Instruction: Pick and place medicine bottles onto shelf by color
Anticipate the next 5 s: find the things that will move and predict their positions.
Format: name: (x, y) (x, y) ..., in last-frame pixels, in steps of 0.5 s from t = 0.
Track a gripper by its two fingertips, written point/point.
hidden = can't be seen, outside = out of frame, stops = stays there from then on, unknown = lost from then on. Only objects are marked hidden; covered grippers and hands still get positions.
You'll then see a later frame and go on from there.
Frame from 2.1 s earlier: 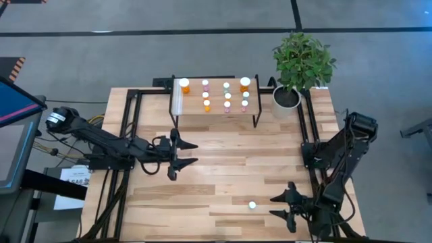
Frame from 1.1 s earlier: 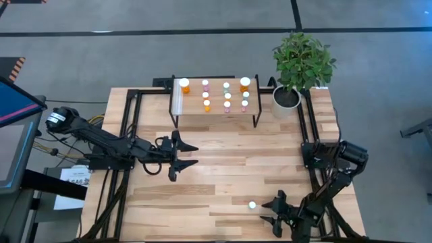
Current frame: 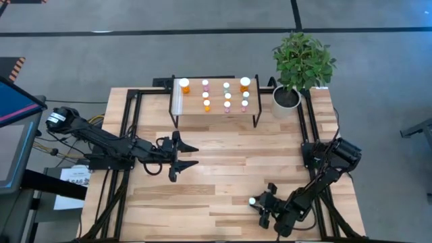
green medicine bottle with white cap: (252, 201) (249, 200) (234, 198) (227, 199) (220, 195) (219, 194) (219, 192) (219, 189) (200, 188) (181, 187) hidden
robot's left gripper: (199, 150)/(199, 161) (200, 154)/(199, 165) (219, 173)/(217, 185) (223, 185)/(220, 197) (223, 184)/(220, 198) (223, 185)/(220, 198) (222, 188)/(220, 195) (222, 186)/(221, 191) (218, 161)/(218, 166) (207, 170)/(207, 175) (183, 177)/(183, 182)
robot's right gripper: (249, 205)/(251, 198) (246, 203)/(248, 198) (232, 201)/(233, 195) (225, 200)/(227, 194) (217, 196)/(219, 190) (217, 196)/(218, 190) (217, 196)/(218, 190) (219, 202)/(221, 190) (229, 201)/(233, 188) stops

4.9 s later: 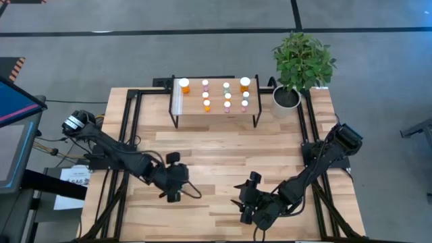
green medicine bottle with white cap: hidden (181, 187) hidden hidden hidden (182, 187) (183, 186) (183, 185) (190, 168) (190, 127) (187, 103)
robot's left gripper: (188, 176)/(188, 181) (175, 191)/(172, 195) (183, 194)/(178, 199) (183, 194)/(174, 196) (183, 193)/(174, 195) (185, 190)/(176, 192) (183, 192)/(177, 193) (184, 190)/(179, 191) (193, 184)/(189, 189) (190, 110)/(192, 115) (189, 98)/(192, 101)

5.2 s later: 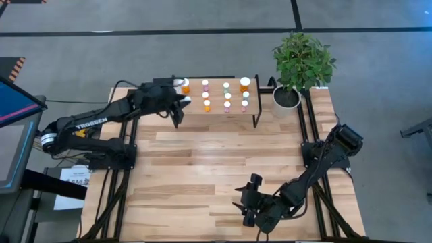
robot's left gripper: (187, 97)/(190, 100) (184, 98)/(186, 101) (185, 99)/(188, 102) (186, 96)/(190, 100) (180, 87)/(186, 93) (165, 109)/(165, 113) (151, 125)/(151, 126) (165, 138)/(165, 138) (167, 143)/(167, 143) (169, 148)/(169, 148) (170, 139)/(170, 139)
robot's right gripper: (232, 202)/(235, 188) (230, 199)/(233, 186) (230, 199)/(233, 186) (230, 199)/(233, 186) (230, 199)/(234, 186) (237, 178)/(240, 163) (266, 156)/(266, 140) (274, 149)/(274, 140) (275, 149)/(275, 149) stops

